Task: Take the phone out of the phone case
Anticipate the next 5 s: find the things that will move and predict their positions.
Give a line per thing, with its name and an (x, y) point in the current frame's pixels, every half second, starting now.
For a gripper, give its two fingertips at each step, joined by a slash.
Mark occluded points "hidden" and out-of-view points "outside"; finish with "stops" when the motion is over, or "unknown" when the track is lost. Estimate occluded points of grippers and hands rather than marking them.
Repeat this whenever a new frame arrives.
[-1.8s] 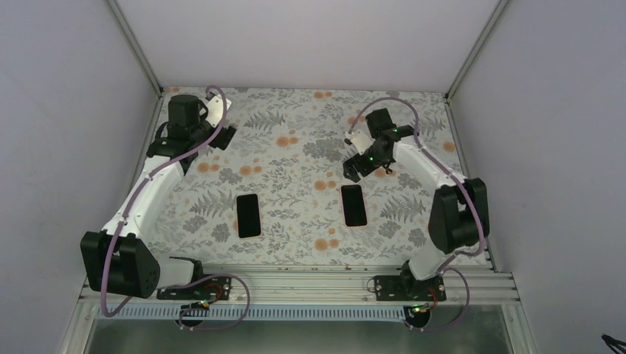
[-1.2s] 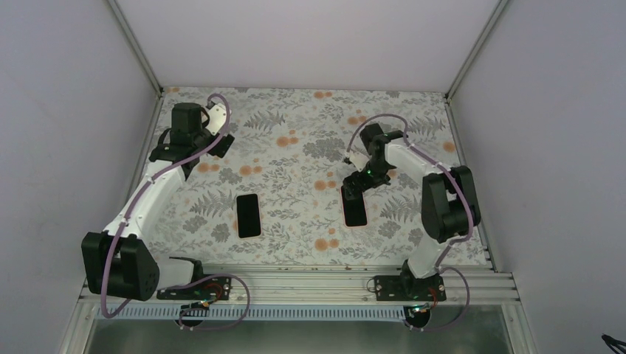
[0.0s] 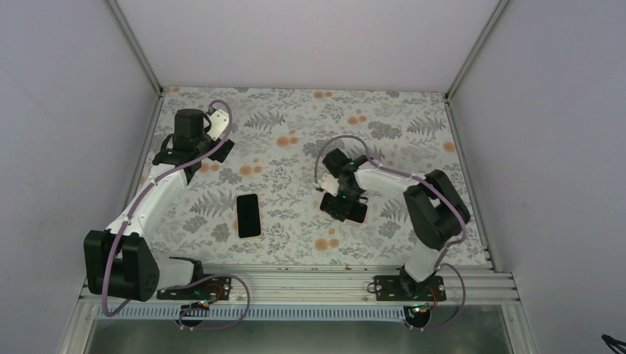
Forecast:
black phone: (343, 207) (343, 207) (344, 207) (344, 200) (335, 180) (331, 174) (328, 170) (328, 172) (325, 166) (315, 161) (315, 165)
pink phone case: (343, 207) (343, 207) (344, 207) (344, 200) (335, 180) (331, 174) (328, 170) (328, 172) (325, 166) (315, 161) (315, 165)
robot's left gripper: (200, 122)/(228, 140) (220, 121)/(245, 141) (233, 122)/(255, 144) (275, 153)/(288, 173) (302, 162)/(309, 172) (313, 162)/(318, 168) (317, 160)/(320, 162) (317, 164)/(319, 164) (316, 161)/(316, 163) (308, 154)/(308, 157) (307, 158)/(308, 161)
robot's right gripper: (335, 217)/(349, 194) (344, 220)/(356, 195) (341, 219)/(348, 197) (342, 209)/(350, 189) (332, 187)/(342, 167) (327, 180)/(338, 160) (322, 178)/(334, 159) (320, 180)/(334, 156) (346, 175)/(361, 150) (349, 187)/(353, 174) (350, 184)/(352, 169)

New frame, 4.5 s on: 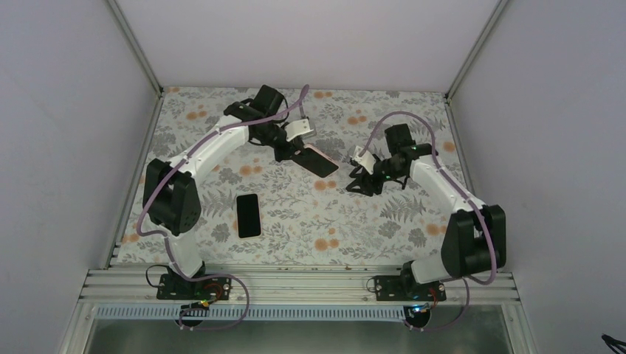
black phone: (315, 160) (315, 165) (317, 172) (318, 173) (321, 173) (323, 172) (326, 176) (326, 189) (323, 185) stops
pink phone case: (315, 160) (315, 165) (318, 171) (319, 172) (322, 172) (324, 171) (327, 175) (327, 188) (324, 184) stops
robot's left gripper: (308, 154)/(308, 157) (308, 159)/(308, 162) (309, 165)/(308, 169) (309, 166)/(309, 169) (315, 166)/(315, 169) (317, 167)/(316, 170) (321, 166)/(320, 170) (321, 188)/(320, 191) (314, 175)/(313, 178) stops
robot's right gripper: (348, 189)/(352, 176) (350, 185)/(351, 169) (347, 186)/(345, 170) (348, 191)/(345, 176) (344, 185)/(342, 170) (348, 182)/(346, 169) (353, 179)/(351, 167) (361, 157)/(363, 144) (362, 195)/(362, 175) (353, 196)/(354, 177) (349, 195)/(349, 177)

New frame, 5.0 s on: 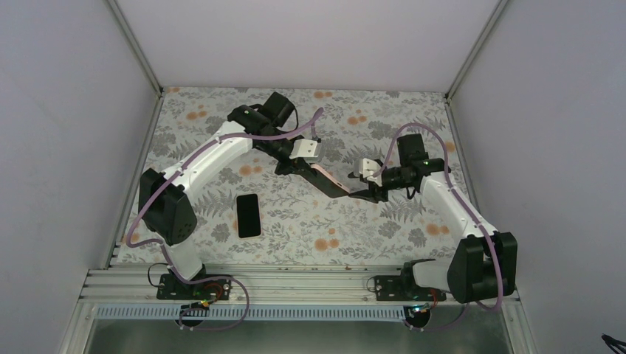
black phone: (324, 181) (323, 178) (321, 175) (320, 172) (319, 168) (317, 163) (318, 158) (322, 154) (335, 135) (343, 106) (338, 103)
pink phone case: (325, 180) (324, 177) (322, 174) (321, 171) (319, 167) (317, 163) (318, 158) (322, 154) (335, 135) (344, 106) (339, 103)
robot's left gripper: (316, 172)/(315, 176) (316, 172)/(315, 175) (316, 168)/(315, 171) (318, 167)/(317, 170) (315, 157)/(314, 160) (311, 154)/(310, 156) (313, 146)/(312, 150) (304, 107)/(303, 127) (316, 128)/(323, 155) (318, 105)/(335, 125) (330, 113)/(346, 132)
robot's right gripper: (349, 195)/(349, 177) (349, 190)/(350, 173) (347, 181)/(350, 164) (343, 182)/(346, 165) (336, 175)/(339, 160) (332, 174)/(333, 163) (331, 162)/(332, 161) (333, 170)/(334, 168) (346, 142)/(347, 141) (351, 117)/(353, 117) (345, 112)/(346, 112)

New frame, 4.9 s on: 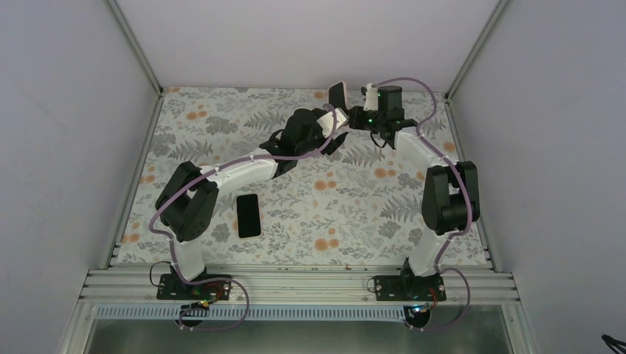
black phone: (338, 104) (337, 100) (337, 99) (337, 99) (337, 99) (339, 97) (343, 93) (348, 94) (355, 92) (354, 93) (348, 97)
pink phone case: (339, 104) (338, 100) (338, 99) (338, 99) (338, 99) (340, 97) (345, 93) (350, 94) (357, 93) (357, 95) (352, 100)
robot's left gripper: (331, 114)/(347, 133) (329, 115)/(345, 133) (328, 112)/(344, 130) (329, 103)/(346, 120) (326, 102)/(343, 118) (328, 100)/(343, 115) (327, 94)/(340, 107) (330, 96)/(339, 105) (337, 97)/(342, 102) (338, 99)/(339, 101) (332, 102)/(334, 104)

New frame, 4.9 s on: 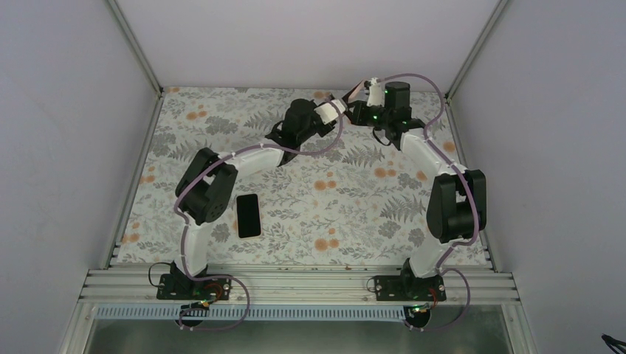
black phone: (349, 97) (342, 99) (274, 74) (250, 104) (204, 147) (205, 173) (211, 175) (222, 173) stops
pink phone case: (353, 100) (348, 101) (386, 102) (367, 122) (345, 164) (342, 165) (343, 173) stops
robot's left gripper: (333, 102)/(335, 104) (326, 105)/(327, 107) (263, 80)/(265, 81) (241, 110)/(242, 112) (200, 160)/(202, 162) (201, 176)/(204, 183) (203, 170)/(212, 190) (224, 169)/(234, 196) (232, 148)/(241, 162) (259, 158)/(259, 158) (263, 168)/(264, 168)
robot's right gripper: (346, 108)/(347, 108) (342, 112)/(343, 112) (398, 114)/(400, 115) (375, 133)/(377, 133) (355, 174)/(356, 174) (354, 173)/(355, 173) (351, 172)/(369, 170) (329, 175)/(346, 161) (308, 230)/(308, 225) (255, 248)/(254, 247) (230, 241)/(230, 240)

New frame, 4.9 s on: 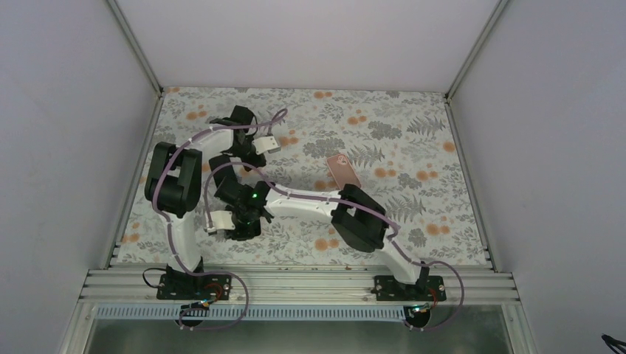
black phone in pale case: (248, 215) (250, 214) (257, 205) (263, 198) (264, 199) (264, 199) (264, 197) (275, 184) (265, 167) (258, 156) (256, 153)
robot's left gripper: (264, 165)/(264, 165) (259, 177)/(259, 177) (255, 180)/(255, 180) (240, 164)/(251, 185) (208, 131)/(229, 150) (187, 134)/(212, 150) (194, 144)/(217, 160) (225, 160)/(236, 166) (240, 154)/(249, 157) (249, 151)/(252, 151) (250, 151)/(251, 151)
robot's right gripper: (228, 238)/(227, 237) (232, 236)/(232, 235) (261, 219)/(261, 219) (267, 221)/(266, 197) (276, 215)/(271, 188) (272, 211)/(268, 186) (271, 206)/(270, 186) (279, 194)/(281, 172) (269, 173)/(274, 151) (261, 161)/(268, 139) (261, 161)/(268, 138)

